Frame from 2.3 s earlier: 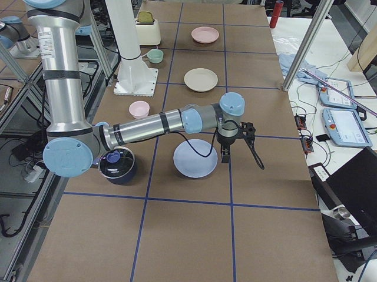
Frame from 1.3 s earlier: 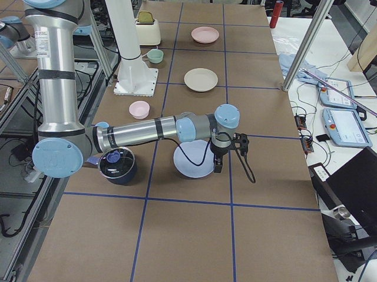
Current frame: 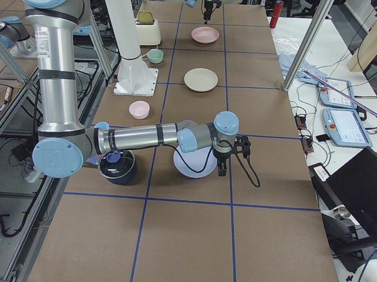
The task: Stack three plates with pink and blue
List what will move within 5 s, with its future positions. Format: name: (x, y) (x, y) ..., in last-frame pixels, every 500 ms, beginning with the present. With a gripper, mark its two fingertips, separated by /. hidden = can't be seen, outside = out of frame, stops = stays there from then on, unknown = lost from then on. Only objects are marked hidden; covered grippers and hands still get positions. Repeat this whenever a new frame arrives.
pink plate: (205, 35) (205, 35) (205, 35) (205, 36) (203, 46) (202, 56) (201, 67) (200, 77) stops
right gripper: (222, 176)/(222, 173) (221, 176)/(221, 172) (221, 175)/(221, 171) (220, 174)/(220, 171) (219, 173)/(219, 170) (219, 173)/(219, 170) (219, 173)/(219, 169) (219, 173)/(219, 169) (212, 177)/(212, 174) (204, 183)/(204, 180) (202, 184)/(202, 181)
left gripper: (206, 24)/(206, 23) (206, 26)/(206, 25) (206, 27)/(207, 26) (206, 30)/(206, 29) (203, 39)/(204, 38) (202, 47)/(202, 46) (201, 55)/(201, 53) (199, 62)/(200, 60) (201, 59)/(201, 57) (203, 53)/(203, 51) (203, 53)/(203, 51)

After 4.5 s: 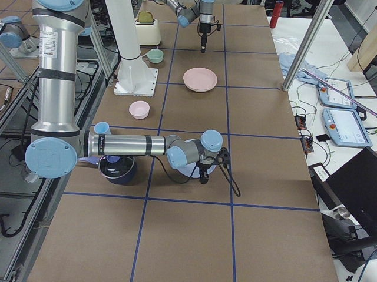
light blue plate: (195, 159) (195, 159) (195, 159) (200, 139) (207, 110) (208, 85) (202, 70) (199, 72) (200, 76) stops
right gripper: (204, 183)/(204, 180) (202, 184)/(202, 181) (201, 185)/(201, 181) (201, 161)/(201, 158) (203, 126)/(203, 124) (201, 97)/(201, 95) (194, 81)/(194, 79) (192, 84)/(192, 81) (197, 94)/(197, 91) (205, 122)/(205, 119) (211, 149)/(211, 146)
left gripper: (203, 53)/(203, 51) (203, 53)/(203, 51) (204, 52)/(204, 51) (205, 48)/(206, 46) (206, 42)/(209, 39) (207, 37)/(211, 34) (208, 35)/(212, 31) (208, 34)/(212, 31) (209, 33)/(213, 29) (211, 24)/(216, 20) (213, 18)/(219, 13)

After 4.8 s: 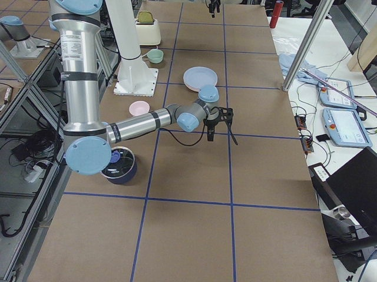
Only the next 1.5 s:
right gripper: (210, 142)/(210, 139) (213, 158)/(213, 155) (215, 174)/(215, 171) (215, 181)/(215, 177)

